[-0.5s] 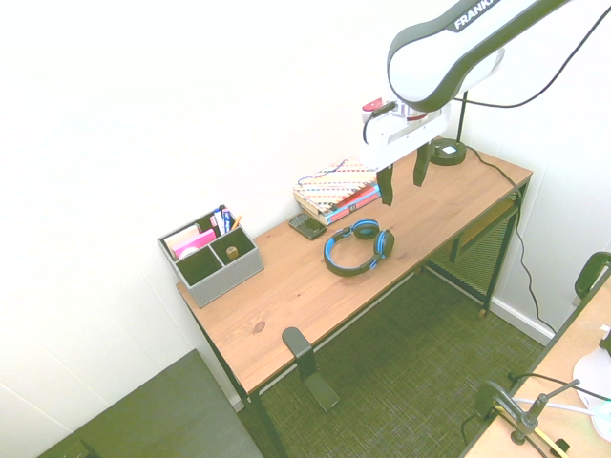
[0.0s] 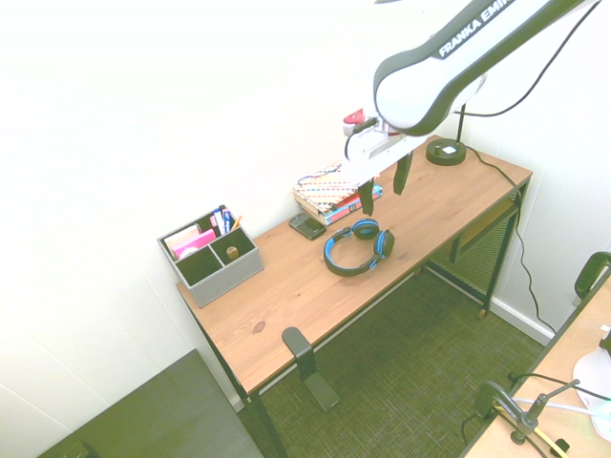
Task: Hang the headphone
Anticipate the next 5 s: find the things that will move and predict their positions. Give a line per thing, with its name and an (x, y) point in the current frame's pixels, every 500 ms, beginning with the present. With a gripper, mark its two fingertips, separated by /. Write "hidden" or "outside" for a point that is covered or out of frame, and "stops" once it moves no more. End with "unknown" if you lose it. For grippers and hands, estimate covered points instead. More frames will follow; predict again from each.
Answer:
black and blue headphones: (359, 247) (359, 247) (359, 247) (359, 247) (360, 248) (361, 247) (367, 245) (387, 270) (406, 334) (385, 385) (347, 406)
robot gripper: (368, 214)/(398, 194) (351, 244)/(379, 224) (333, 275)/(359, 255) (328, 272)/(345, 260) (332, 271)/(340, 266) (332, 268)/(338, 265) (332, 264)/(338, 260) (349, 292)/(355, 287) (370, 358)/(375, 353) (350, 409)/(355, 404) (313, 425)/(318, 420)

